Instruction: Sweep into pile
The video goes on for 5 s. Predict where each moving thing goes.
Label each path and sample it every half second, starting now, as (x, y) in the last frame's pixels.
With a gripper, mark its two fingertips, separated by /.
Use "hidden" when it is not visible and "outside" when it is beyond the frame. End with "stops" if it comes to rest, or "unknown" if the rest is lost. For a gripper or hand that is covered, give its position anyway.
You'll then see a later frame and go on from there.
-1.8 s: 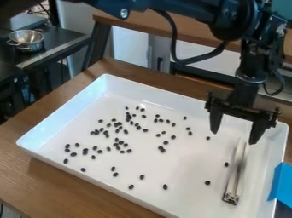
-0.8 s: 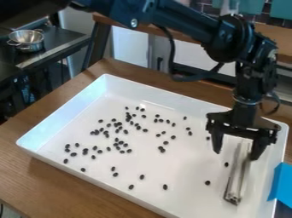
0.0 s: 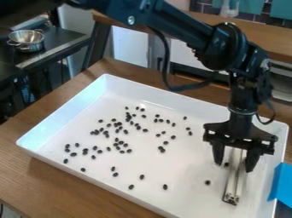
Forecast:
silver aluminium bar: (235, 172) (214, 165) (187, 154) (151, 139) (110, 123) (96, 122) (127, 135) (158, 149) (185, 164) (191, 177) (164, 178)
black beans: (126, 139) (126, 139) (124, 138) (118, 137) (104, 135) (92, 132) (91, 132) (90, 133) stops
black robot gripper: (219, 165)/(249, 172) (203, 157)/(226, 162) (181, 147)/(198, 151) (146, 132)/(162, 136) (107, 116)/(121, 122) (94, 115)/(108, 119) (124, 127)/(139, 131) (153, 140)/(170, 143) (178, 157)/(197, 160) (184, 170)/(203, 174) (160, 172)/(178, 178)

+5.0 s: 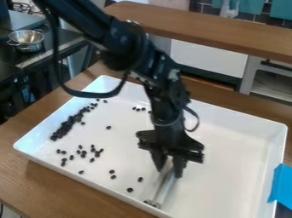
silver aluminium bar: (164, 178) (129, 168) (99, 157) (65, 146) (68, 132) (112, 115) (166, 121) (186, 130) (181, 134) (157, 124) (125, 108)
black beans: (88, 133) (84, 133) (80, 131) (74, 130) (70, 130) (70, 130) (70, 130) (70, 130) (71, 129) (72, 125) (75, 119)
white tray: (162, 151) (161, 152) (161, 152) (161, 152) (161, 152) (161, 152) (161, 152) (161, 152) (162, 151) (163, 149) (167, 146)
black robot gripper: (160, 172)/(178, 178) (125, 161)/(142, 168) (97, 149)/(112, 156) (65, 137)/(79, 144) (69, 123)/(83, 129) (112, 107)/(127, 112) (162, 115)/(179, 119) (181, 125)/(198, 129) (176, 129)/(192, 132) (152, 119)/(167, 121) (119, 104)/(134, 105)

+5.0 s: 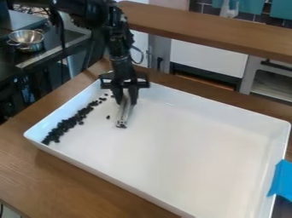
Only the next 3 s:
silver aluminium bar: (125, 108) (110, 111) (98, 113) (93, 113) (114, 114) (169, 131) (210, 158)
black beans: (75, 119) (69, 125) (64, 129) (63, 129) stops
white tray: (167, 146) (163, 149) (162, 150) stops
black robot gripper: (119, 104)/(134, 105) (104, 107)/(119, 109) (92, 108)/(108, 111) (89, 107)/(104, 112) (112, 107)/(127, 112) (165, 124)/(182, 128) (203, 152)/(222, 156)

